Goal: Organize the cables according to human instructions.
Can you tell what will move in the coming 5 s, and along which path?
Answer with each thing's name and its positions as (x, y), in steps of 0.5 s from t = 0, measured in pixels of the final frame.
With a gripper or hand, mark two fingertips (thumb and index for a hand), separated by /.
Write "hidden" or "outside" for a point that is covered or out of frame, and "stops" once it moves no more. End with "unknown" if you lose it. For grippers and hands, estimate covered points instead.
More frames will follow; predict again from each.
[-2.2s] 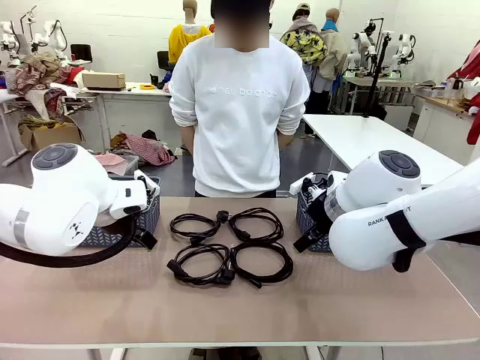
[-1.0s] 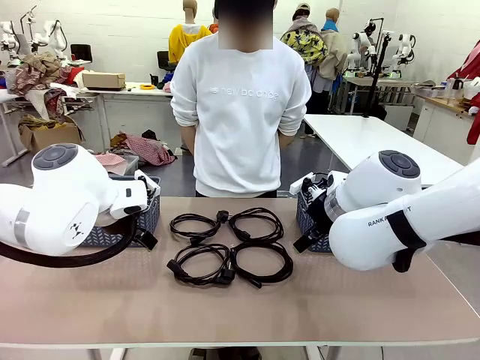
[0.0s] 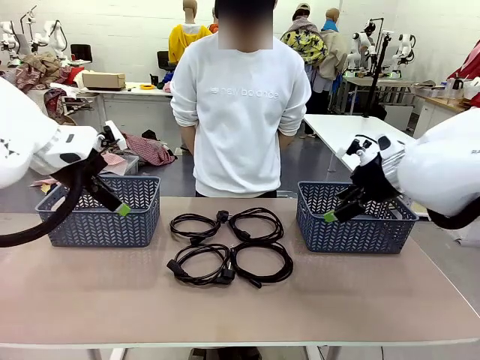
hand on the left: outside outside outside outside (193, 193)/(189, 200) (174, 178)/(165, 185) (145, 173)/(134, 186) (136, 182)/(124, 199) stops
robot's left gripper: (126, 212)/(112, 194) (115, 208)/(108, 188) (110, 203)/(102, 184) (110, 201)/(102, 182) (109, 201)/(101, 183) (109, 201)/(101, 182) (110, 201)/(101, 182) (110, 201)/(102, 182) (110, 201)/(102, 182) (133, 210)/(129, 188) (169, 239)/(174, 214)
robot's right gripper: (338, 199)/(325, 217) (350, 193)/(341, 211) (352, 193)/(344, 210) stops

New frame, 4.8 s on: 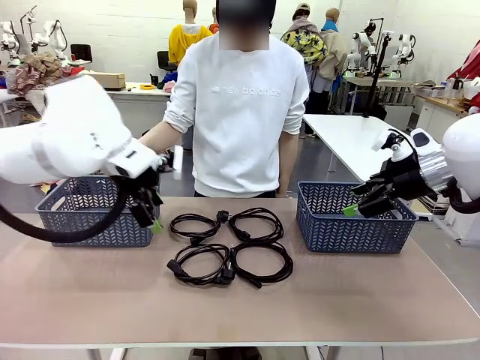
coiled black power cable: (201, 265) (201, 265) (201, 265) (201, 265) (201, 265) (201, 265) (201, 265) (201, 265) (201, 265) (199, 264) (195, 234)
hand on the left: (135, 183)/(123, 200) (137, 183)/(125, 199) (136, 182)/(125, 199) (136, 182)/(125, 199) (136, 182)/(125, 199) (136, 182)/(125, 199) (136, 182)/(126, 199) (137, 182)/(126, 199) (137, 182)/(126, 199) (137, 182)/(126, 199) (159, 172)/(149, 184)
robot's left gripper: (156, 228)/(158, 203) (181, 255)/(186, 230) (189, 275)/(194, 250) (190, 286)/(197, 261) (188, 293)/(196, 268) (191, 297)/(199, 270) (192, 297)/(199, 274) (194, 294)/(199, 278) (194, 287)/(195, 285) (192, 286)/(193, 282) (188, 258)/(189, 254)

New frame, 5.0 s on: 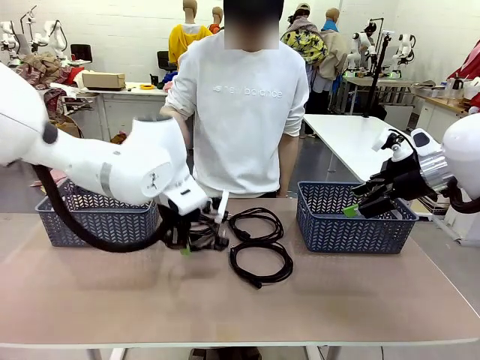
coiled black power cable: (195, 234) (161, 181) (123, 159) (112, 164) (112, 173) (113, 183) (115, 186) (114, 218) stops
hand on the left: (159, 172)/(149, 184) (185, 188)/(179, 196) (193, 197)/(188, 205) stops
robot's left gripper: (188, 258)/(189, 254) (160, 203)/(161, 198) (119, 176)/(120, 173) (108, 179)/(109, 176) (109, 188)/(109, 185) (111, 197)/(111, 194) (113, 200)/(113, 197) (112, 203)/(112, 193) (111, 205)/(111, 190) stops

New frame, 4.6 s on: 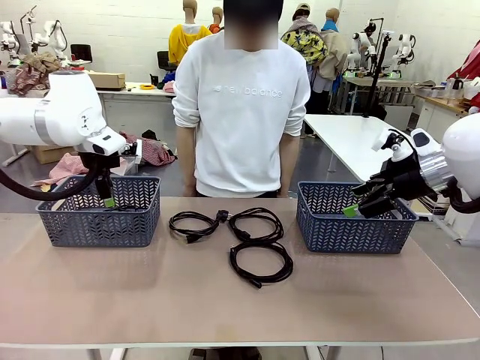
hand on the left: (194, 197)/(190, 205) (194, 197)/(189, 205) (193, 197)/(189, 205) (193, 197)/(189, 205) (193, 197)/(189, 205) (193, 197)/(189, 205) (196, 187)/(191, 195) (151, 166)/(141, 176) (131, 174)/(119, 189) (127, 177)/(115, 193) (126, 177)/(114, 193)
robot's left gripper: (110, 206)/(110, 188) (111, 206)/(111, 188) (112, 205)/(112, 187) (107, 213)/(106, 193) (113, 241)/(114, 218) (118, 252)/(120, 227) stops

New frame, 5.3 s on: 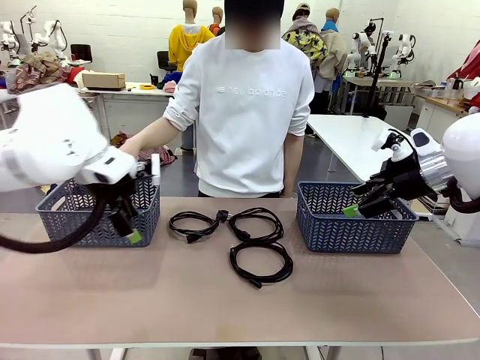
hand on the left: (125, 176)/(113, 192) (125, 175)/(113, 191) (127, 175)/(116, 192) (127, 175)/(116, 192) (126, 176)/(116, 192) (125, 179)/(116, 193) (124, 181)/(117, 193) (124, 182)/(118, 194) (127, 183)/(121, 195) (130, 183)/(125, 196) (131, 183)/(125, 196)
robot's left gripper: (132, 242)/(133, 218) (176, 220)/(170, 199) (196, 217)/(186, 199) (200, 217)/(190, 200) (201, 219)/(191, 201) (212, 227)/(199, 212) (220, 235)/(205, 221) (222, 238)/(205, 225) (221, 238)/(208, 227) (217, 237)/(211, 232) (213, 235)/(212, 234)

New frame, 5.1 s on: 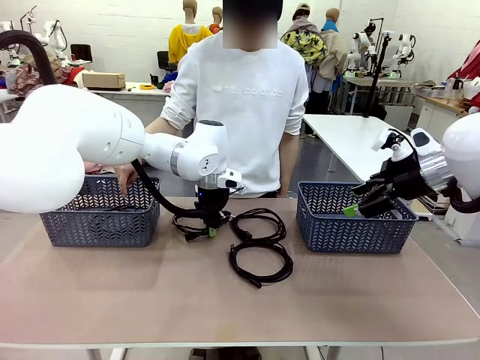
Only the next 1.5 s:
coiled black power cable: (199, 223) (195, 220) (189, 202) (184, 184)
hand on the left: (131, 183)/(125, 196) (155, 173)/(149, 184) (171, 182)/(165, 192) (186, 191)/(181, 200)
robot's left gripper: (213, 236)/(211, 233) (207, 229)/(204, 227) (208, 209)/(205, 207) (204, 193)/(202, 190)

